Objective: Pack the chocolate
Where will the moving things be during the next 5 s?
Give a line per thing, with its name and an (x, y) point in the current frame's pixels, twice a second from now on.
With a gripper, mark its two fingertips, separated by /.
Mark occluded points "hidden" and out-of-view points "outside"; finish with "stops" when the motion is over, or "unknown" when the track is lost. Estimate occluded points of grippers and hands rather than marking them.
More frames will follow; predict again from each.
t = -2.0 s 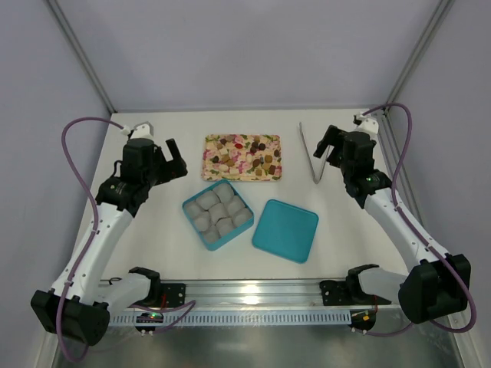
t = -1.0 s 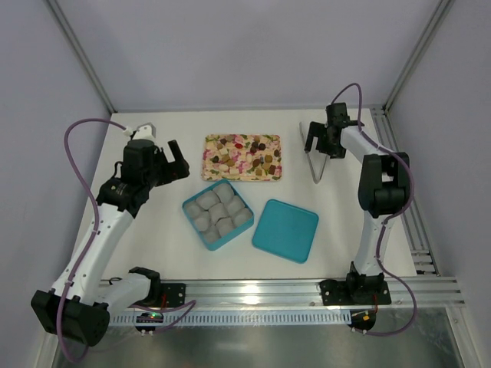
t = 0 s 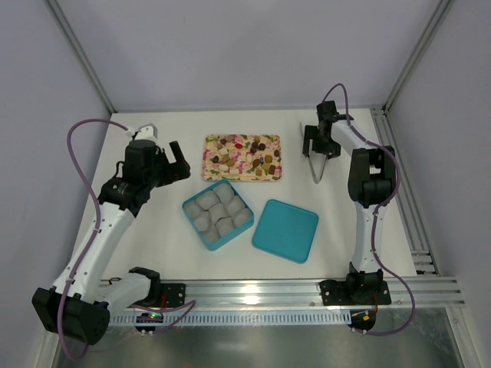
metal tongs: (315, 153) (316, 153) (315, 150) (315, 146) (299, 145) (275, 160) (273, 169) (271, 175) stops
robot's right gripper: (307, 157)/(327, 159) (309, 159)/(324, 160) (309, 152)/(321, 152) (309, 150)/(321, 150) (293, 148)/(305, 147) (270, 167)/(280, 164) (267, 173)/(276, 170) (266, 178)/(275, 176) (267, 179)/(276, 177) (269, 180)/(276, 178) (270, 177)/(275, 175)

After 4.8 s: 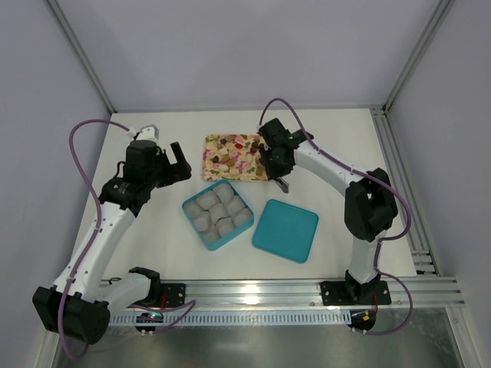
metal tongs: (272, 176) (272, 170) (272, 169) (269, 168) (253, 181) (245, 192) (244, 197) (244, 197) (242, 194) (251, 178) (267, 176)
dark oval chocolate: (258, 163) (259, 159) (259, 158) (253, 155) (231, 168) (224, 184) (223, 191) (223, 193) (223, 197) stops
robot's right gripper: (270, 179)/(276, 177) (270, 175)/(275, 174) (270, 174)/(276, 172) (269, 170)/(274, 169) (251, 184)/(257, 181) (244, 200)/(249, 197) (242, 202)/(247, 199) (241, 202)/(248, 199) (240, 202)/(248, 198) (244, 183)/(253, 179) (267, 181)/(276, 178)

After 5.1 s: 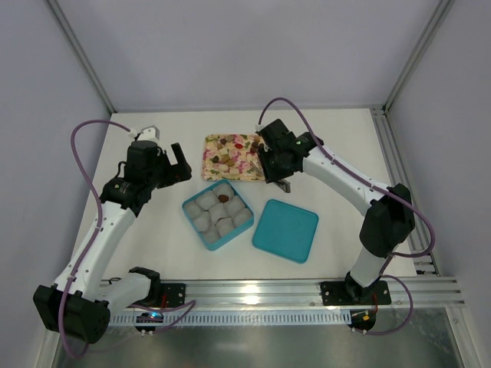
metal tongs: (271, 176) (274, 178) (274, 179) (272, 183) (273, 183) (273, 183) (273, 182) (271, 171) (269, 163) stops
robot's right gripper: (267, 181)/(276, 178) (270, 185)/(279, 182) (269, 185)/(278, 183) (267, 187)/(276, 185) (268, 187)/(276, 185) (268, 187)/(277, 184) (269, 187)/(276, 185) (269, 175)/(275, 173) (268, 171)/(276, 169) stops

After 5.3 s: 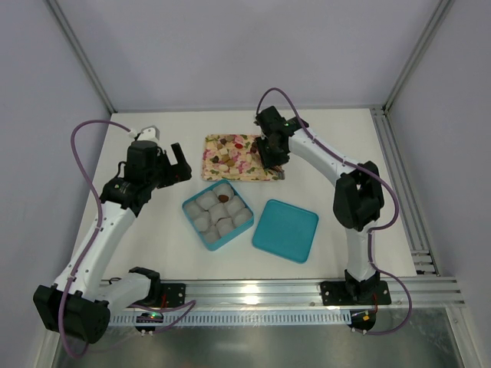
metal tongs: (268, 163) (268, 164) (269, 164) (270, 161) (265, 166) (251, 180) (235, 198) (231, 201) (235, 197) (254, 187) (288, 171)
round caramel chocolate: (258, 154) (258, 154) (258, 154) (256, 151) (247, 155) (228, 170) (212, 192) (210, 196) (209, 201) stops
robot's right gripper: (266, 169)/(275, 167) (267, 170)/(273, 168) (268, 169)/(273, 168) (269, 166)/(274, 164) (268, 168)/(274, 166) (245, 190)/(250, 187) (234, 203)/(239, 200) (230, 207)/(236, 204) (228, 207)/(236, 202) (254, 178)/(263, 174) (283, 176)/(295, 173)

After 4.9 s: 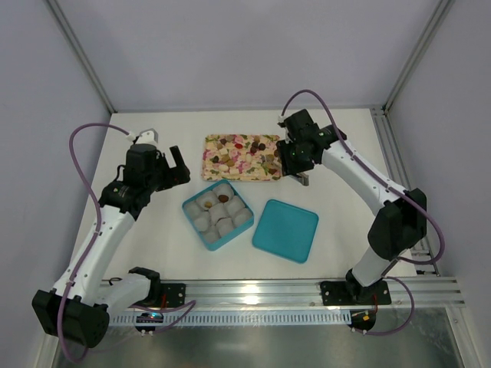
metal tongs: (288, 171) (285, 173) (284, 176) (283, 176) (283, 177) (283, 177) (283, 175) (282, 170) (273, 171) (251, 179) (226, 198)
brown rectangular chocolate: (272, 169) (272, 169) (272, 169) (272, 169) (272, 169) (272, 169) (270, 168) (267, 165) (255, 165) (228, 173) (200, 194)
robot's right gripper: (284, 175)/(295, 172) (282, 178)/(294, 175) (282, 180)/(292, 177) (280, 181)/(290, 178) (281, 182)/(291, 178) (281, 182)/(291, 179) (281, 182)/(289, 179) (279, 175)/(287, 173) (277, 173)/(284, 171) (247, 185)/(254, 181) (225, 203)/(232, 198)

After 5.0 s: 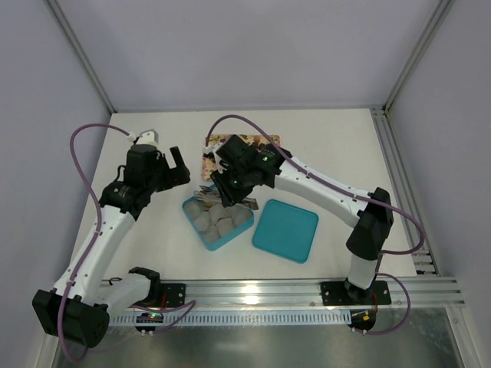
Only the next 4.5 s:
metal tongs: (226, 199) (222, 205) (218, 208) (217, 208) (216, 207) (215, 206) (219, 198) (250, 174) (276, 160) (278, 165)
brown rectangular chocolate: (199, 195) (196, 203) (193, 208) (193, 210) stops
robot's right gripper: (225, 203)/(232, 198) (221, 212)/(228, 207) (217, 213)/(224, 209) (216, 215)/(223, 210) (214, 214)/(222, 208) (213, 214)/(222, 208) (213, 208)/(222, 202) (249, 172)/(259, 168) (275, 168)/(285, 165) (276, 173)/(286, 171)

